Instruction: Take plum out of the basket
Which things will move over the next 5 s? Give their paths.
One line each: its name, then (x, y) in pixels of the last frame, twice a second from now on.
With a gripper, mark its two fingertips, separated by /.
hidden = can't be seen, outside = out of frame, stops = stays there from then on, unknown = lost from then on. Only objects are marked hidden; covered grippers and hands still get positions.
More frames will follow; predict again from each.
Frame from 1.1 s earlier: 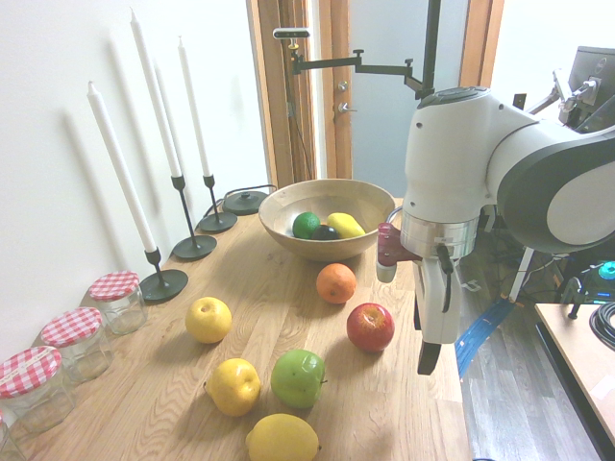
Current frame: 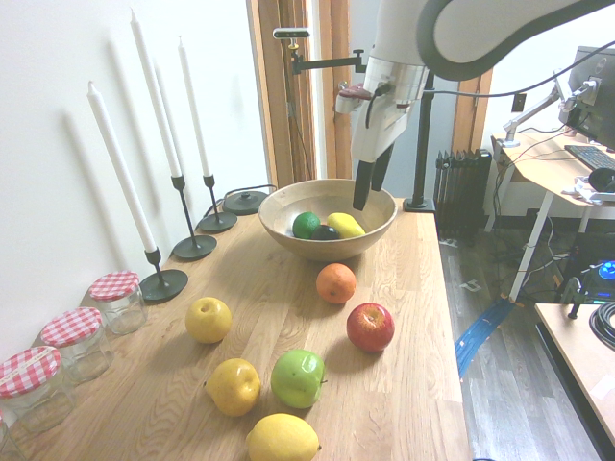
dark plum: (325, 236) (325, 236) (326, 237) (323, 238) (322, 238) (319, 237) (310, 211) (301, 184) (299, 210) (299, 250) (299, 290)
green lime: (307, 226) (307, 226) (307, 226) (306, 226) (306, 226) (303, 226) (309, 228) (315, 231) (318, 231) (321, 231) (323, 231)
gripper: (375, 187)/(361, 204) (363, 200)/(346, 213) (345, 213)/(327, 226) (335, 218)/(317, 230) (333, 219)/(316, 232) (330, 221)/(314, 234) (332, 236)/(324, 243) (318, 203)/(309, 209) (299, 161)/(290, 169) (306, 228)/(298, 243) (314, 279)/(307, 295)

